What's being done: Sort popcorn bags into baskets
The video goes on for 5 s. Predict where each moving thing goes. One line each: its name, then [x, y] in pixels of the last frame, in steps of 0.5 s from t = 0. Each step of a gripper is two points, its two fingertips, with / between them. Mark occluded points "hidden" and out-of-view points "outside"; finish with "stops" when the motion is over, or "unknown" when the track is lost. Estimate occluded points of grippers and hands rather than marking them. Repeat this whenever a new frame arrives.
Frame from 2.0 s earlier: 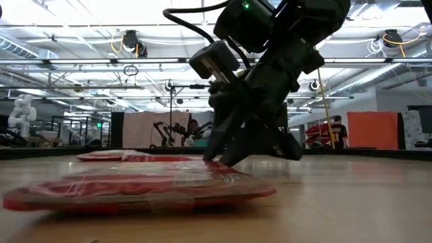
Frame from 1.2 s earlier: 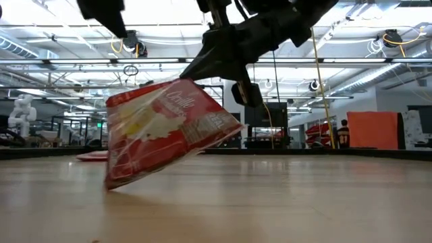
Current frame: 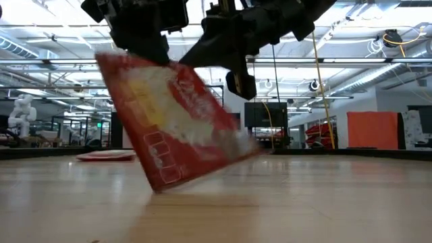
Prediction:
red popcorn bag: [173, 120] [189, 42] [184, 10] [180, 7] [180, 5] [181, 3] [189, 8] [195, 7] [201, 5] [197, 5] [205, 1]
right gripper: [180, 66]/[178, 63] [218, 19]/[214, 3] outside outside outside outside outside outside outside outside outside

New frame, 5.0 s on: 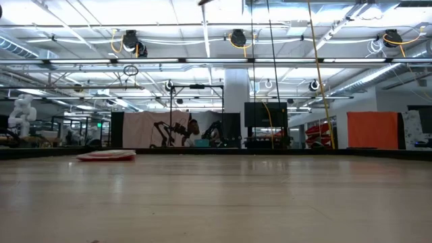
red popcorn bag: [205, 1] [214, 3] [221, 4] [228, 5] hidden hidden hidden hidden hidden hidden hidden

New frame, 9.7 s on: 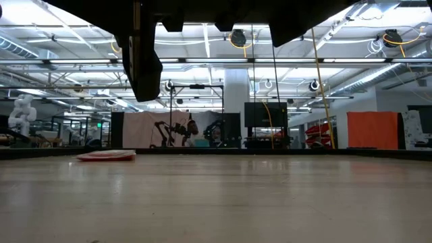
left gripper: outside outside outside outside outside outside outside outside [132, 59]/[135, 58] [109, 107]/[119, 105] [99, 143]/[117, 140]
right gripper: outside outside outside outside outside outside outside outside [277, 12]/[276, 8] [265, 30]/[264, 26] [260, 49]/[259, 45]

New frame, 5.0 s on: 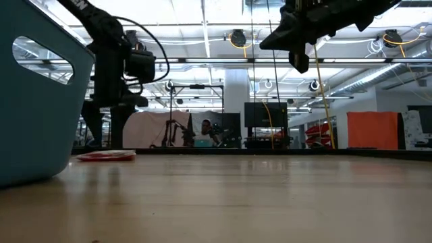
red popcorn bag: [107, 156] [107, 156] [107, 156] [106, 155] [105, 154] [111, 154] [117, 154] [130, 153] [163, 148] [165, 151] [168, 153]
left gripper: [99, 143]/[117, 140] [119, 152]/[133, 149] [122, 134]/[127, 132] [116, 140]/[122, 138] [108, 151]/[117, 150] [106, 152]/[116, 150] [104, 152]/[115, 151] [112, 150]/[122, 148] [150, 139]/[154, 138] [150, 144]/[154, 143] [149, 149]/[154, 148]
right gripper: [260, 49]/[259, 45] [261, 59]/[261, 55] [265, 68]/[264, 65] [267, 68]/[266, 65] [268, 65]/[267, 62] [267, 65]/[267, 62] [267, 65]/[266, 61] [266, 65]/[265, 62] [260, 73]/[257, 68] [238, 89]/[231, 78] [217, 105]/[205, 88]

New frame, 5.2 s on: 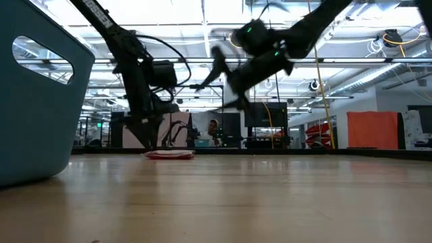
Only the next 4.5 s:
red popcorn bag: [169, 155] [174, 150] [179, 146] [187, 129] [223, 73] [243, 26] [245, 11] [243, 3] [251, 0] hidden
left gripper: [149, 151]/[154, 150] [151, 135]/[157, 133] [153, 120]/[159, 117] [153, 98]/[160, 93] [159, 70]/[165, 63] [178, 25]/[177, 12] outside outside outside outside
right gripper: [208, 111]/[194, 92] [205, 120]/[195, 106] [201, 128]/[196, 121] [203, 121]/[201, 118] [244, 67]/[243, 64] [271, 25]/[270, 23] outside outside outside outside

